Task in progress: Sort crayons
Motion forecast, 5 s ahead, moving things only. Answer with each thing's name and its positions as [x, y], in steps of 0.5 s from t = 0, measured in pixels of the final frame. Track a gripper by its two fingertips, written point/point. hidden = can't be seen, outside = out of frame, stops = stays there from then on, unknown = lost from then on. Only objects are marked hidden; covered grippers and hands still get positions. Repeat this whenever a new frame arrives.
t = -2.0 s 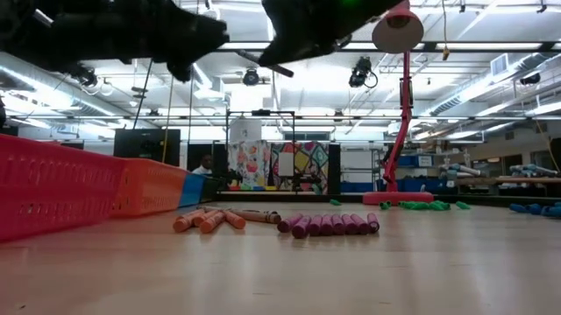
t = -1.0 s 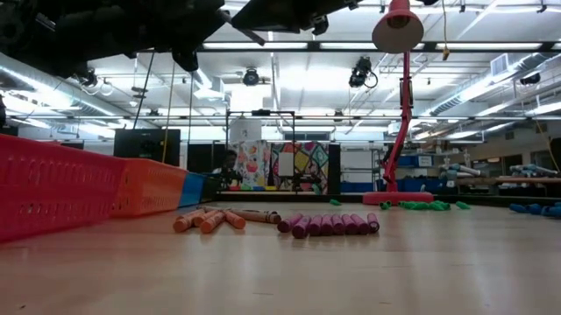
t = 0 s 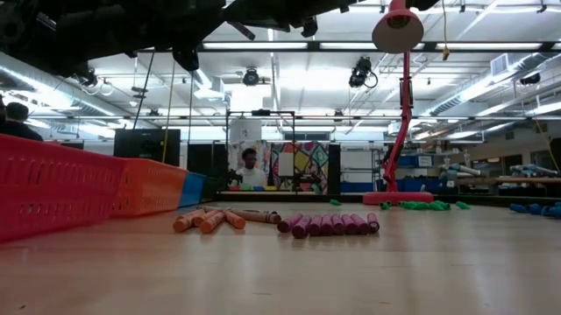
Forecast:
gray crayon: [233, 22] [234, 25] [235, 46] [235, 66] [229, 94] [215, 120] [192, 136] [176, 146] hidden hidden hidden
robot's left gripper: [229, 12]/[224, 1] [227, 10]/[226, 7] [228, 16]/[227, 12] [231, 29]/[229, 25] [229, 82]/[230, 80] [214, 118]/[217, 117] [193, 118]/[196, 118] [173, 140]/[176, 139] [158, 154]/[161, 153] [148, 158]/[154, 158] [161, 149]/[169, 147]
robot's right gripper: [226, 16]/[228, 18] [226, 22]/[228, 24] [233, 34]/[241, 37] [255, 89]/[265, 88] [283, 124]/[292, 120] [284, 127]/[293, 124] [285, 129]/[294, 125] [283, 126]/[292, 123] [282, 125]/[291, 122] [281, 125]/[291, 122] [268, 143]/[276, 144]

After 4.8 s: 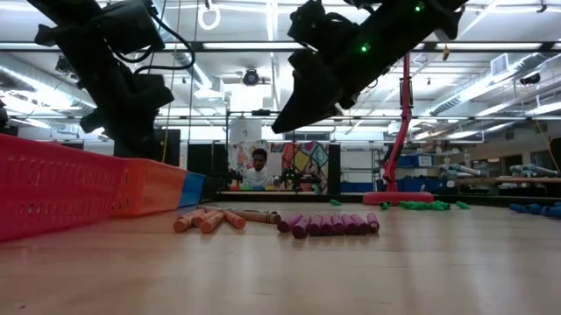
gray crayon: [248, 214] [248, 214] [248, 214] [248, 214] [252, 214] [259, 212] [267, 201] [269, 162] [269, 114] [265, 77] [269, 71]
gray crayon: [223, 210] [223, 210] [223, 210] [223, 210] [213, 211] [204, 211] stops
robot's left gripper: [148, 157]/[157, 156] [185, 128]/[193, 124] [193, 120]/[200, 115] [193, 120]/[200, 115] [192, 121]/[199, 116] [192, 121]/[199, 116] [201, 114]/[206, 110] [216, 96]/[220, 91] [221, 73]/[223, 66] [229, 44]/[228, 35] [245, 50]/[244, 41]
robot's right gripper: [274, 131]/[282, 130] [256, 168]/[264, 168] [245, 180]/[253, 180] [244, 211]/[252, 208] [252, 218]/[257, 216] [258, 221]/[260, 220] [273, 201]/[274, 200] [271, 163]/[272, 163] [274, 114]/[276, 112] [267, 77]/[269, 76] [272, 74]/[274, 74]

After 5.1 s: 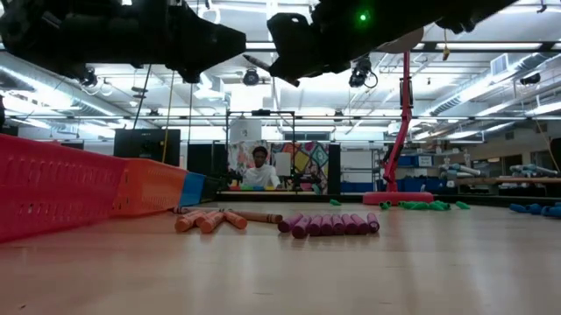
gray crayon: [271, 71] [285, 42] [276, 24] [273, 22] [271, 37] [269, 53] [267, 68] [255, 91] [231, 104] [202, 113] [180, 137]
robot's left gripper: [245, 47]/[244, 38] [245, 29]/[242, 17] [261, 23]/[257, 9] [268, 18]/[264, 5] [267, 14]/[265, 7] [266, 12]/[265, 9] [272, 42]/[271, 39] [270, 78]/[270, 76] [244, 83]/[245, 81] [215, 99]/[216, 98] [195, 131]/[196, 129]
robot's right gripper: [273, 73]/[276, 72] [284, 44]/[287, 45] [275, 26]/[277, 27] [270, 23]/[273, 24] [262, 38]/[265, 40] [257, 37]/[264, 42] [260, 44]/[272, 52] [267, 59]/[281, 61] [271, 64]/[284, 65] [271, 64]/[284, 66] [268, 69]/[281, 71]

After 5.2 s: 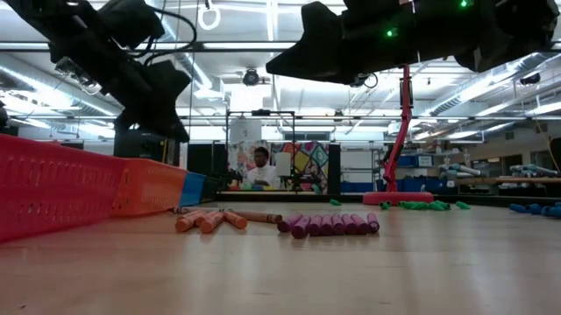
gray crayon: [172, 147] [155, 167] hidden hidden hidden hidden hidden hidden hidden hidden hidden
brown crayon: [252, 216] [252, 216] [252, 216] [252, 216] [252, 216] [252, 216] [266, 215] [269, 208] [272, 200] [252, 180] [240, 163]
robot's left gripper: [185, 141]/[187, 140] [167, 157]/[169, 157] [158, 162]/[166, 160] [183, 143]/[191, 139] [189, 137]/[197, 132] [190, 136]/[198, 131] [190, 136]/[198, 131] [191, 135]/[198, 130] [198, 127]/[204, 122] [201, 122]/[206, 119] [209, 103]/[210, 102]
robot's right gripper: [268, 69]/[281, 71] [266, 79]/[279, 80] [260, 91]/[272, 94] [252, 122]/[261, 126] [239, 151]/[249, 153] [248, 212]/[259, 209] [260, 221]/[267, 219] [273, 227]/[274, 227] [272, 199]/[274, 199] [271, 196]/[272, 195] [242, 168]/[243, 167]

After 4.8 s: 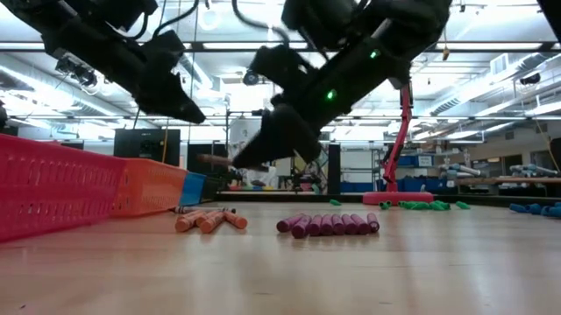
brown crayon: [232, 163] [251, 164] [258, 87] [253, 66] [252, 53] [252, 46] [252, 48] [252, 61] [226, 67] [193, 82] [153, 111]
robot's left gripper: [201, 120]/[204, 118] [213, 94]/[214, 92] [227, 48]/[229, 44] [234, 41]/[234, 37] [238, 39]/[237, 33] [245, 36]/[245, 30] [248, 36]/[248, 34] [247, 48]/[247, 46] [224, 55]/[223, 53] [194, 71]/[193, 68] [163, 99]/[162, 93]
robot's right gripper: [237, 165]/[238, 163] [251, 162]/[251, 161] [259, 87]/[260, 87] [253, 66]/[253, 66] [250, 52]/[251, 52] [249, 43]/[249, 44] [249, 46]/[249, 47] [251, 61]/[253, 63] [262, 79]/[266, 81] [269, 99]/[272, 100] [270, 100]/[271, 102]

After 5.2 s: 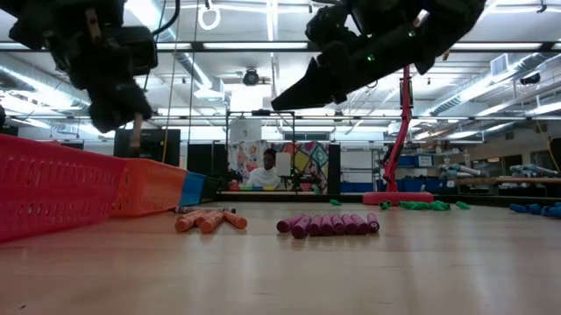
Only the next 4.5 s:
brown crayon: [138, 123] [117, 144] hidden hidden hidden hidden hidden hidden hidden hidden
gray crayon: [202, 211] [202, 211] [202, 211] [202, 211] [202, 211] [202, 211] [202, 211] [205, 211] [219, 205] [244, 186]
robot's left gripper: [146, 118]/[146, 113] [121, 154]/[123, 150] [113, 162]/[117, 157] [119, 154]/[125, 143] [188, 98]/[188, 87] [186, 88]/[185, 77] [186, 100]/[185, 92] [190, 103]/[189, 95] [187, 106]/[187, 99] [201, 101]/[203, 94]
robot's right gripper: [272, 105]/[273, 106] [282, 109]/[283, 109] [282, 109]/[283, 110] [284, 114]/[284, 114] [275, 111]/[275, 112] [228, 179]/[232, 175] [222, 211]/[226, 204] [230, 216]/[231, 214] [250, 210]/[250, 209] [266, 175]/[267, 174]

